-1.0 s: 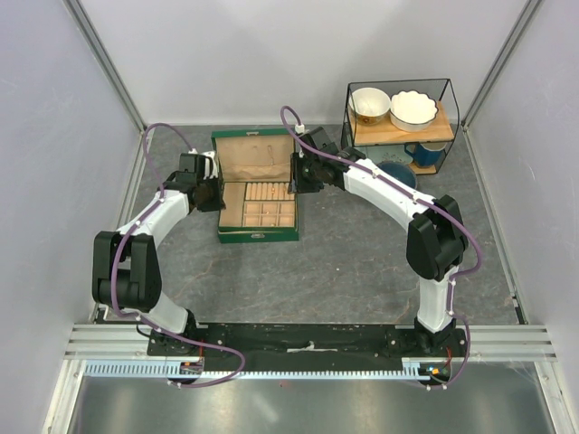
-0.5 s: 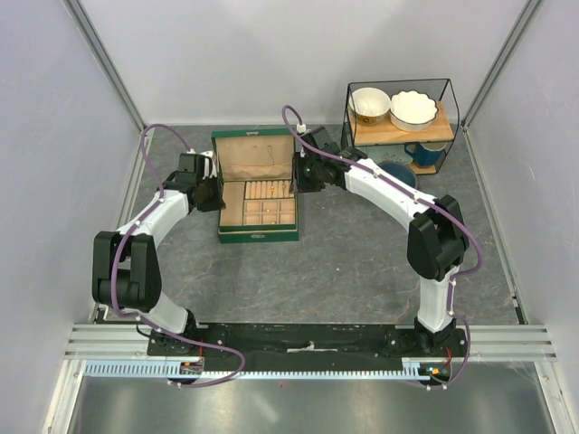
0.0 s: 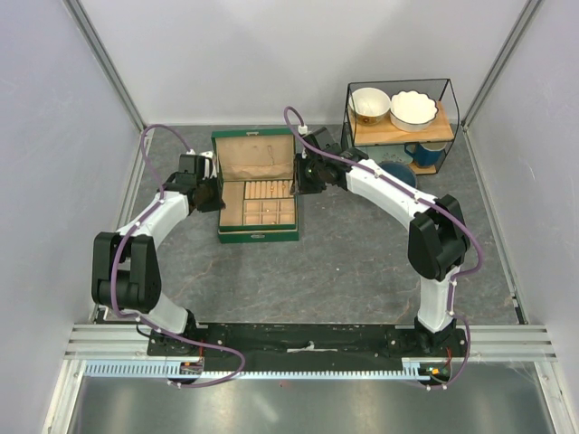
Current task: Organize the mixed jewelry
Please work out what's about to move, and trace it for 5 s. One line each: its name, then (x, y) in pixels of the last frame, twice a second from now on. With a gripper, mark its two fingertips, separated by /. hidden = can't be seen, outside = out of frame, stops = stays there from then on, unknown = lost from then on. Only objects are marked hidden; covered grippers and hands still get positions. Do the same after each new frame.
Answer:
green jewelry box: (256, 186) (256, 186) (256, 186) (256, 186) (256, 186) (256, 186) (256, 186) (256, 186) (256, 186) (257, 194) (257, 207)
robot's left gripper: (223, 205)/(223, 205) (223, 205)/(223, 205) (223, 205)/(223, 205) (223, 205)/(223, 205) (220, 206)/(227, 205) (217, 203)/(225, 201) (204, 160)/(227, 162) (198, 132)/(219, 137) (208, 128)/(222, 136) (223, 152)/(232, 161) (225, 173)/(234, 184)
robot's right gripper: (292, 192)/(298, 192) (292, 192)/(298, 192) (293, 192)/(299, 192) (294, 192)/(300, 192) (294, 192)/(299, 192) (294, 191)/(301, 191) (291, 169)/(316, 163) (295, 151)/(320, 141) (297, 160)/(321, 152) (299, 166)/(323, 159) (304, 174)/(328, 166)

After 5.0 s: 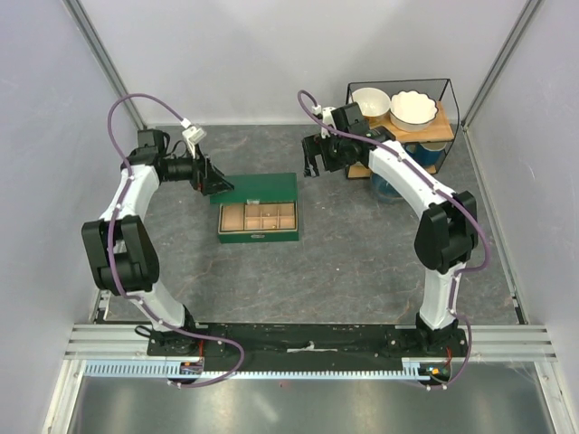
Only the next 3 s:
robot's left gripper: (225, 176)/(234, 186) (226, 204)/(237, 216) (236, 205)/(253, 220) (241, 200)/(259, 216) (231, 188)/(254, 204) (172, 139)/(204, 142) (166, 112)/(200, 115)
robot's right gripper: (306, 174)/(330, 166) (320, 189)/(344, 179) (321, 199)/(343, 189) (320, 199)/(342, 189) (327, 195)/(351, 183) (378, 138)/(413, 130) (420, 111)/(459, 110)

